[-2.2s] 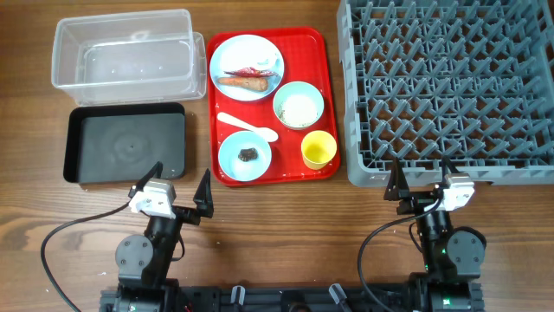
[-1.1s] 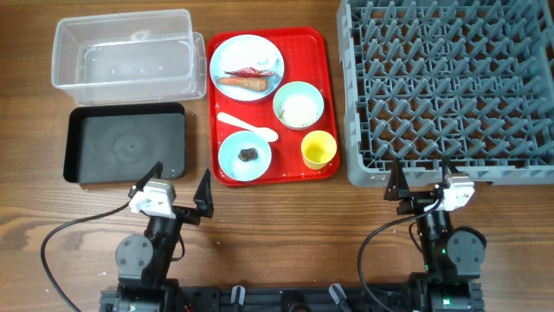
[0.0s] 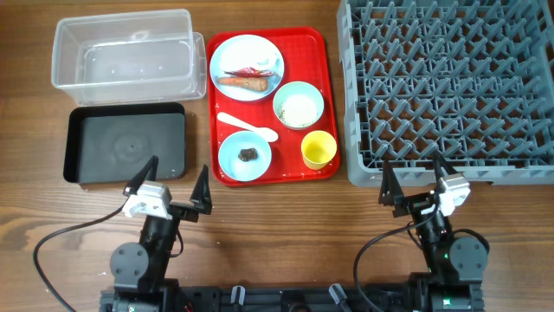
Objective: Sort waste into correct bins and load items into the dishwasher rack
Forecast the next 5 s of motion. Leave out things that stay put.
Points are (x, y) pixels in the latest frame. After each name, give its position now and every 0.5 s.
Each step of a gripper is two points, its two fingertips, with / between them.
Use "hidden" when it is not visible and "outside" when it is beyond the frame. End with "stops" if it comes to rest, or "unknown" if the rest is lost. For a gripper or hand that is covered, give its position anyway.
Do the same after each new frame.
crumpled white napkin: (249, 55) (249, 55) (249, 55) (249, 55) (249, 55) (250, 56) (251, 56) (253, 55) (218, 29) (158, 33) (159, 56)
robot's left gripper: (157, 156)/(204, 165) (139, 139)/(193, 149) (146, 93)/(197, 97) (191, 50)/(237, 50) (247, 64)/(283, 63) (239, 48)/(274, 51) (236, 61)/(267, 64) (253, 66)/(253, 66) (221, 17)/(221, 17) (139, 50)/(156, 44) (141, 50)/(179, 37)
robot's right gripper: (386, 161)/(432, 151) (390, 139)/(442, 122) (385, 95)/(434, 77) (378, 90)/(423, 74) (376, 96)/(420, 81) (375, 98)/(419, 84) (372, 100)/(414, 88) stops

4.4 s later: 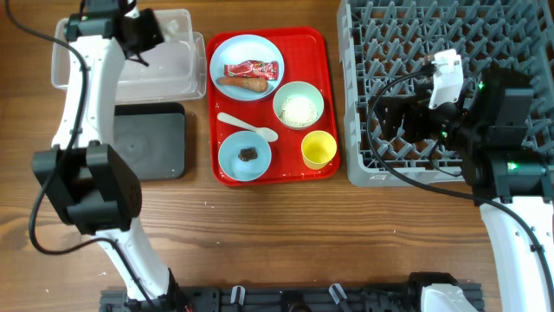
crumpled white napkin: (158, 29) (158, 52) (159, 75) stops
robot's left gripper: (149, 38)/(150, 38) (133, 57)/(172, 43) (225, 31)/(264, 34) (231, 51)/(267, 55) (248, 65)/(251, 65) (248, 59)/(248, 59) outside (232, 47)/(262, 46) (229, 61)/(263, 48) (239, 63)/(252, 58) (244, 57)/(244, 57)

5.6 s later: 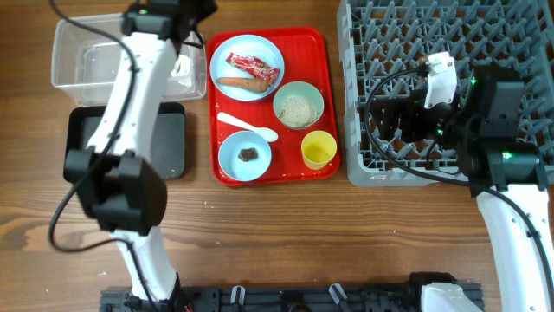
red wrapper: (253, 68) (255, 69) (255, 73) (266, 69) (272, 69) (274, 70) (274, 71) (272, 72) (262, 69) (240, 57) (160, 53)
robot's left gripper: (199, 7)/(210, 1) (233, 59)/(261, 49) (245, 61)/(252, 58) (246, 59)/(246, 59) (252, 44)/(252, 44) (243, 44)/(254, 46) (261, 54)/(291, 56) (254, 63)/(282, 61) (266, 62)/(266, 62) (231, 35)/(231, 35) (143, 40)/(163, 27)

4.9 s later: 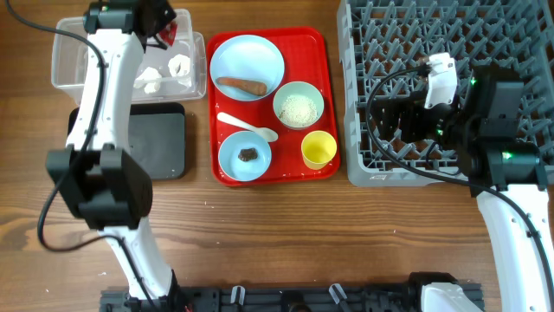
red wrapper: (167, 30) (153, 67) (150, 64) stops
carrot: (241, 85) (241, 85) (241, 85) (241, 85) (241, 85) (224, 75) (110, 101) (138, 137) (142, 149) stops
robot's left gripper: (152, 18)/(154, 17) (139, 46)/(173, 25) (214, 67)/(251, 48) (239, 90)/(260, 72) (250, 85)/(251, 83) (236, 50)/(239, 48) (99, 97)/(101, 93) (140, 141)/(140, 137) (139, 158)/(148, 131) (199, 117)/(228, 107) (260, 144)/(281, 150)

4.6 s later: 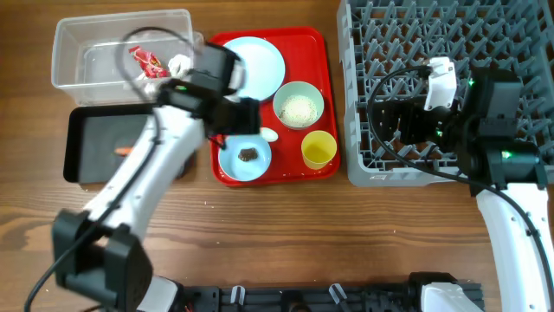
light blue bowl: (245, 156) (244, 147) (242, 146) (220, 148) (172, 141) (144, 128) (135, 123) (135, 119) (170, 115) (213, 117) (235, 135)
brown food scrap: (248, 154) hidden hidden hidden (176, 149) hidden hidden (132, 169) hidden hidden (133, 167)
robot's left gripper: (231, 123)/(260, 122) (264, 148)/(276, 152) (268, 151)/(269, 151) (263, 148)/(263, 148) (191, 130)/(191, 130) (143, 116)/(143, 116) (117, 111)/(117, 110) (121, 108)/(121, 108) (168, 103)/(168, 103) (242, 112)/(242, 112) (257, 135)/(257, 135)

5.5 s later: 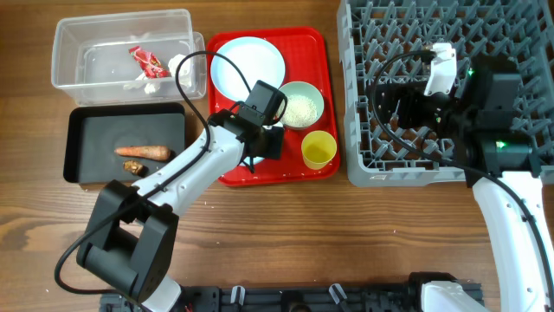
green bowl of rice: (299, 105) (299, 105) (299, 105) hidden hidden (296, 101) (291, 97) (260, 94) (197, 118) (155, 131) (121, 140)
robot's left gripper: (258, 141)/(279, 145) (260, 105)/(292, 110) (283, 64)/(312, 71) (312, 79)/(332, 87) (315, 95)/(327, 101) (316, 105)/(317, 106) (314, 103)/(314, 103) (290, 83)/(290, 83) (218, 106)/(218, 106) (172, 107)/(172, 107) (136, 116)/(136, 116)
robot's right gripper: (367, 88)/(404, 85) (365, 61)/(408, 53) (405, 61)/(450, 67) (421, 74)/(467, 85) stops

